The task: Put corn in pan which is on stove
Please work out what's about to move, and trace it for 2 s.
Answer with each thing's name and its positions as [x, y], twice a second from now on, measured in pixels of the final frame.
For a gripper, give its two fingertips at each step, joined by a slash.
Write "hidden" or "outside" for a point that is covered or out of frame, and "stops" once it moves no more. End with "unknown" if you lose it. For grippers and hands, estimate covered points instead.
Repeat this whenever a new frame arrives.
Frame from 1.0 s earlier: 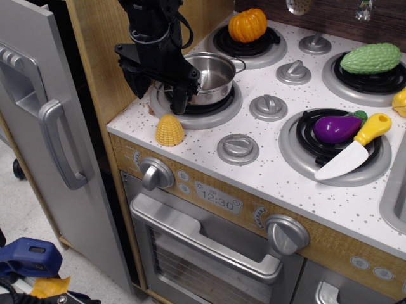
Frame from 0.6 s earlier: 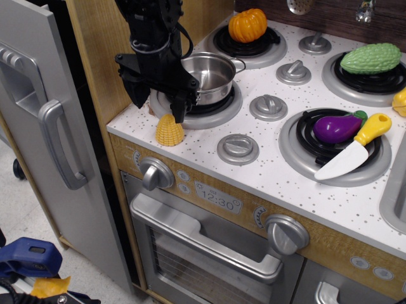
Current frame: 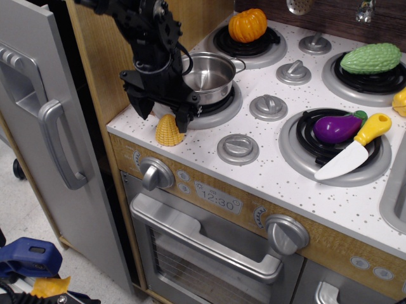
yellow toy corn: [169, 131] [165, 131] [160, 131] [172, 97] [183, 62]
black robot gripper: [145, 118]/[182, 132] [145, 126]/[177, 137] [145, 133]/[172, 141] [157, 97]/[183, 108] [169, 60]/[194, 74]

